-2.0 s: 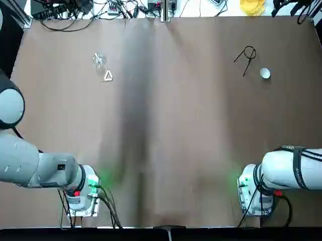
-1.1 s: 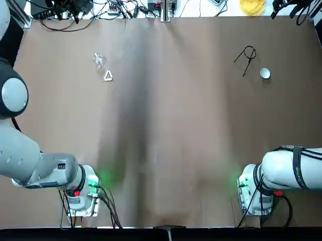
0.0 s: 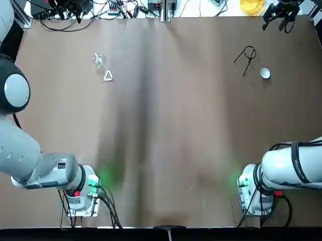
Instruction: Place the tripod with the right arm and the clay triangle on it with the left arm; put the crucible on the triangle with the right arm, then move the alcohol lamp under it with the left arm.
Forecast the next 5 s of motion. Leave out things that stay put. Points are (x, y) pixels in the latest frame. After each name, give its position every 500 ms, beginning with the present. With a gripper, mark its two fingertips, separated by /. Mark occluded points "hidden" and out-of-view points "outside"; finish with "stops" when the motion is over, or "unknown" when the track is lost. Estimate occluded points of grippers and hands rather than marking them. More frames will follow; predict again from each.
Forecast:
black metal tripod: (247, 58) (247, 58) (247, 58) (247, 58) (247, 58) (247, 58) (247, 58) (247, 58) (243, 56) (233, 52) (223, 48)
left gripper: (62, 20)/(80, 23) (69, 27)/(85, 30) (80, 33)/(96, 37) (87, 45)/(102, 48) (94, 58)/(107, 61) (98, 66)/(108, 68) (100, 69)/(107, 72) (102, 72)/(108, 73) (104, 76)/(108, 76) stops
right gripper: (264, 30)/(280, 30) (257, 29)/(272, 29) (255, 34)/(269, 35) (253, 41)/(266, 41) (251, 47)/(263, 48) (251, 52)/(260, 53) (251, 55)/(258, 55) (252, 55)/(256, 55) (249, 53)/(251, 54) (239, 49)/(241, 50) (230, 46)/(232, 46)

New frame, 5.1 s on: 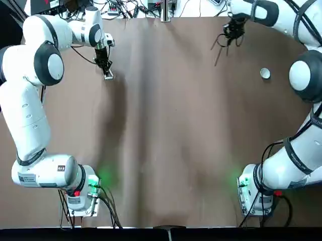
black metal tripod: (220, 47) (197, 52) (177, 62) (164, 67) (161, 69) (158, 72) stops
white clay triangle: (109, 75) (105, 63) (103, 51) (105, 46) (114, 48) (123, 50) (130, 52) (137, 53) (151, 53) (157, 59) (157, 65)
left gripper: (106, 75)/(108, 75) (101, 61)/(103, 60) (100, 49)/(102, 48) (102, 44)/(104, 43) (110, 46)/(113, 45) (119, 48)/(121, 47) (127, 49)/(129, 48) (134, 51)/(136, 50) (147, 51)/(149, 50) (154, 57)/(156, 56) (153, 63)/(155, 62)
right gripper: (227, 45)/(229, 45) (203, 50)/(205, 51) (182, 60)/(184, 61) (168, 66)/(170, 66) (165, 68)/(168, 68) (162, 70)/(165, 71) (165, 61)/(169, 63) (174, 46)/(180, 49) (211, 32)/(216, 35) (243, 36)/(248, 37) (261, 46)/(267, 47)

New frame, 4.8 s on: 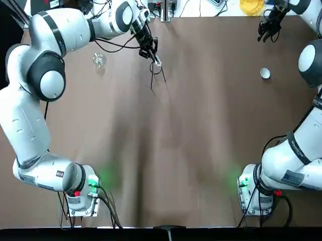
white clay triangle: (157, 62) (156, 68) stops
white crucible: (265, 73) (265, 73) (265, 73) (265, 73) (265, 73) (256, 66) (248, 58) (238, 51) (208, 54) (179, 57) (160, 59)
left gripper: (154, 61)/(156, 60) (152, 66)/(154, 65) (150, 68)/(153, 67) (148, 70)/(154, 66) (144, 67)/(154, 61) (122, 57)/(132, 52) (100, 47)/(110, 44) (80, 38)/(89, 36) (82, 40)/(89, 35) (84, 42)/(88, 35) (86, 47)/(87, 38)
right gripper: (259, 41)/(264, 42) (265, 53)/(270, 54) (268, 65)/(274, 66) (268, 69)/(273, 69) (265, 73)/(269, 74) (257, 65)/(261, 66) (249, 58)/(252, 59) (240, 51)/(243, 52) (211, 55)/(213, 56) (182, 59)/(184, 60) (163, 62)/(165, 64)

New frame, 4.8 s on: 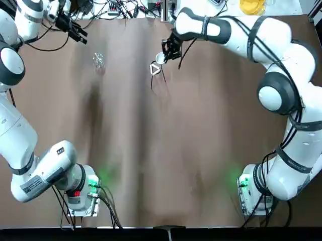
white crucible: (161, 58) (157, 61) (154, 64) (154, 66) stops
glass alcohol lamp: (100, 61) (100, 61) (100, 61) (100, 61) (100, 61) (100, 61) (100, 60) (104, 59) (111, 58) (122, 63) (132, 69)
left gripper: (86, 43)/(87, 35) (87, 52)/(88, 42) (89, 61)/(89, 49) (93, 69)/(93, 56) (98, 68)/(96, 55) (101, 66)/(99, 54) (104, 66)/(102, 54) (108, 64)/(106, 53) (115, 64)/(114, 52) (125, 69)/(126, 57) (134, 76)/(136, 64)
right gripper: (164, 61)/(166, 63) (160, 64)/(163, 66) (156, 67)/(159, 69) (156, 69)/(159, 70) (156, 68)/(159, 70) (156, 68)/(159, 70) (155, 68)/(159, 71) (154, 64)/(162, 69) (166, 53)/(177, 59) (193, 38)/(204, 41) (223, 23)/(237, 23)

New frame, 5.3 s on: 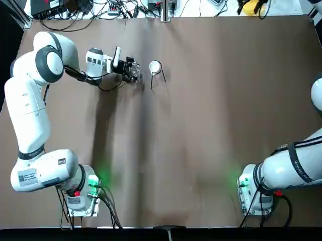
glass alcohol lamp: (135, 72) (138, 74) (141, 73) (144, 73) (146, 73) stops
left gripper: (137, 78)/(139, 66) (141, 81)/(143, 69) (144, 80)/(145, 67) (147, 80)/(148, 68) (149, 81)/(150, 68) (150, 82)/(150, 69) (149, 82)/(150, 68) (147, 82)/(148, 66) (143, 80)/(144, 65) (136, 75)/(137, 60) (136, 73)/(137, 62)
right gripper: (238, 15)/(255, 14) (253, 6)/(272, 6) (260, 6)/(279, 6) (261, 8)/(280, 8) (262, 9)/(282, 9) (262, 9)/(283, 8) stops

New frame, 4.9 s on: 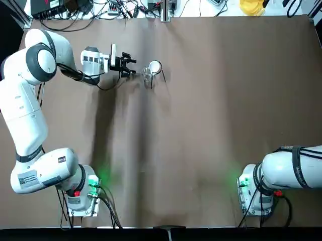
glass alcohol lamp: (147, 75) (147, 75) (150, 76) (153, 77) (155, 78) stops
left gripper: (136, 72)/(136, 62) (141, 77)/(142, 66) (144, 79)/(145, 69) (147, 80)/(148, 70) (150, 80)/(151, 70) (151, 80)/(152, 70) (149, 78)/(150, 68) (139, 70)/(140, 58) (125, 55)/(126, 43) (113, 38)/(112, 29) (100, 31)/(99, 22)

